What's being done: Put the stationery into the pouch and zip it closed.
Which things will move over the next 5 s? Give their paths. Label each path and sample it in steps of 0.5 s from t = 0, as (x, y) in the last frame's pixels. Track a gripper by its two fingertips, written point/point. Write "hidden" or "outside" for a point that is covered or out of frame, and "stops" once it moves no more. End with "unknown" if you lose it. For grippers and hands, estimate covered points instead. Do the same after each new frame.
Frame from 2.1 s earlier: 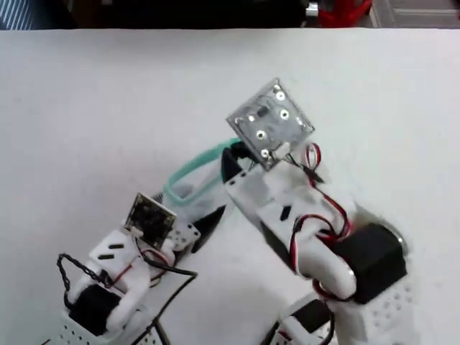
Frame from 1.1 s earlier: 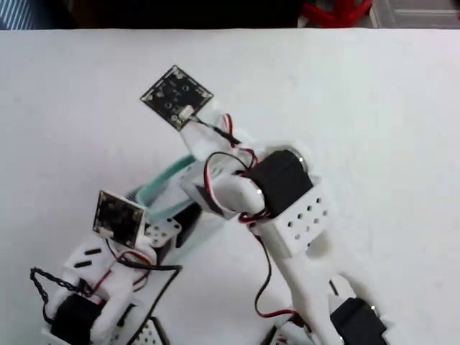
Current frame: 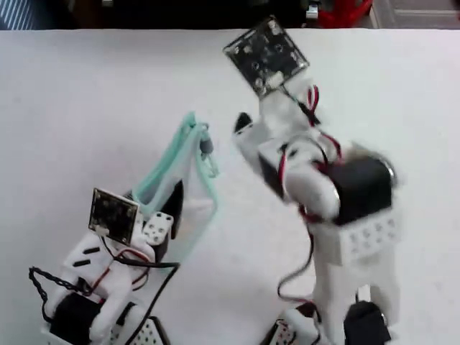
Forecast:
translucent pouch with teal zipper: (178, 190) (178, 190) (178, 190) (178, 190) (173, 189) (171, 189) (167, 189) (175, 190) (193, 184) (206, 185) (211, 187)
left gripper: (176, 178)/(181, 180) (176, 178)/(181, 180) (176, 178)/(181, 180) (175, 178)/(180, 180) (171, 176)/(176, 178) (169, 176)/(174, 178) (166, 176)/(171, 177) (175, 177)/(180, 179) (190, 179)/(195, 182) (205, 185)/(209, 188) (211, 188)/(215, 192)
right gripper: (242, 113)/(265, 106) (218, 155)/(262, 127) (212, 161)/(254, 133) (200, 147)/(241, 122) (195, 141)/(234, 117) (191, 139)/(229, 114) (183, 136)/(220, 108) (199, 130)/(237, 103) (233, 136)/(280, 112) (247, 159)/(295, 138) (245, 169)/(286, 147)

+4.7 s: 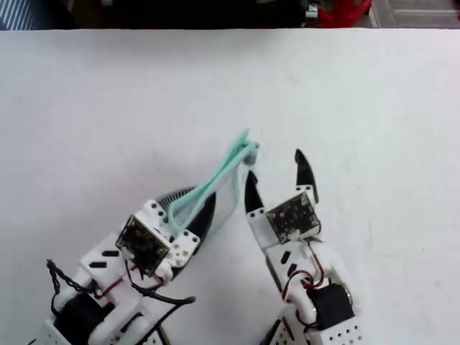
translucent pouch with teal zipper: (211, 187) (211, 186) (211, 186) (212, 189) (216, 190) (218, 186) (220, 182) (217, 181) (213, 180) stops
left gripper: (211, 188)/(215, 191) (211, 188)/(215, 192) (211, 189)/(215, 193) (212, 192)/(217, 196) (216, 194)/(220, 198) (218, 191)/(223, 195) (221, 188)/(225, 192) (216, 184)/(220, 187) (212, 179)/(216, 182) stops
right gripper: (250, 170)/(298, 149) (242, 168)/(279, 146) (233, 167)/(263, 143) (234, 163)/(255, 141) (244, 150)/(258, 135) (248, 138)/(263, 121) (252, 125)/(268, 108) (239, 136)/(251, 124) (226, 148)/(233, 141) (245, 157)/(252, 152) (232, 160)/(239, 152)

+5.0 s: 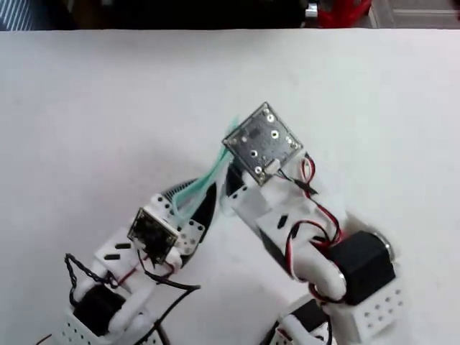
right gripper: (232, 160)/(239, 152) (223, 115)/(244, 111) (225, 127)/(244, 122) (222, 130)/(240, 125) (220, 129)/(237, 125) (221, 134)/(236, 129) (226, 136)/(239, 132) (234, 140)/(244, 136) (235, 142)/(243, 138) (230, 140)/(238, 136) (210, 158)/(217, 153)

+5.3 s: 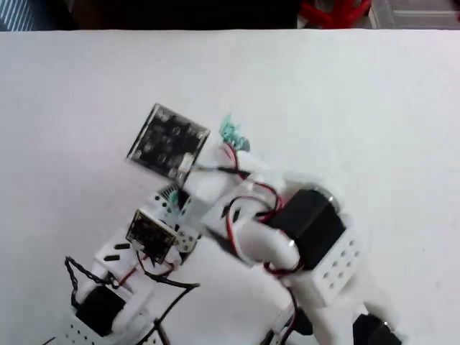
left gripper: (209, 176)/(213, 179) (205, 170)/(209, 173) (205, 170)/(209, 173) (205, 170)/(209, 173) (205, 171)/(210, 174) (205, 170)/(209, 173) stops
right gripper: (179, 188)/(185, 183) (222, 136)/(229, 132) (213, 154)/(229, 124) (209, 162)/(227, 123) (212, 152)/(224, 131) (195, 169)/(201, 159) (195, 170)/(200, 163) (210, 154)/(221, 133) (203, 157)/(223, 118) (211, 151)/(232, 116) (214, 157)/(244, 115)

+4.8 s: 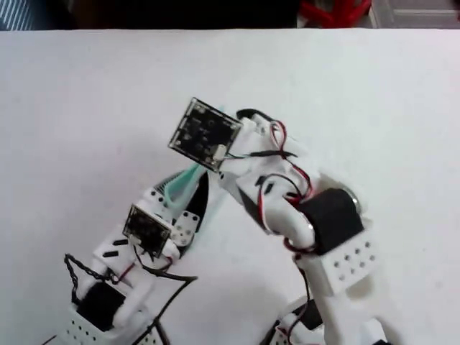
translucent pouch with teal zipper: (201, 175) (200, 174) (199, 173) (201, 172) (194, 168) (179, 155) (178, 152) (175, 150) (179, 140) (182, 137) (185, 139)
left gripper: (203, 168)/(207, 171) (202, 167)/(206, 170) (200, 166)/(204, 169) (201, 169)/(206, 172) (194, 166)/(199, 169) (180, 156)/(185, 158) (181, 151)/(186, 154) (178, 149)/(183, 152) (181, 141)/(186, 144) (184, 138)/(189, 142) (186, 143)/(191, 146)
right gripper: (216, 147)/(237, 114) (213, 152)/(235, 122) (212, 149)/(223, 136) (205, 175)/(216, 164) (179, 205)/(188, 196) (157, 233)/(166, 223) (152, 253)/(162, 241) (150, 251)/(160, 237) (161, 222)/(169, 209) (168, 209)/(176, 195) (199, 188)/(206, 173)

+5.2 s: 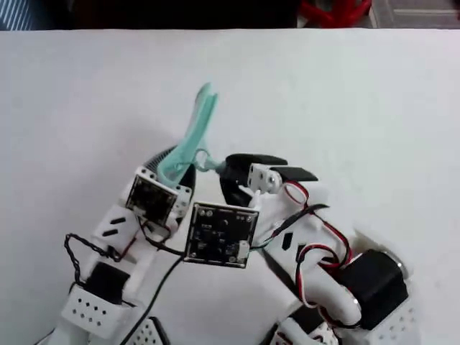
right gripper: (220, 173)/(227, 158) (206, 164)/(224, 133) (186, 169)/(207, 129) (174, 172)/(187, 145) (172, 172)/(180, 158) (169, 189)/(177, 176) (180, 207)/(186, 193) (179, 183)/(192, 152) (174, 172)/(182, 160) (167, 224)/(174, 211) (185, 208)/(195, 193)

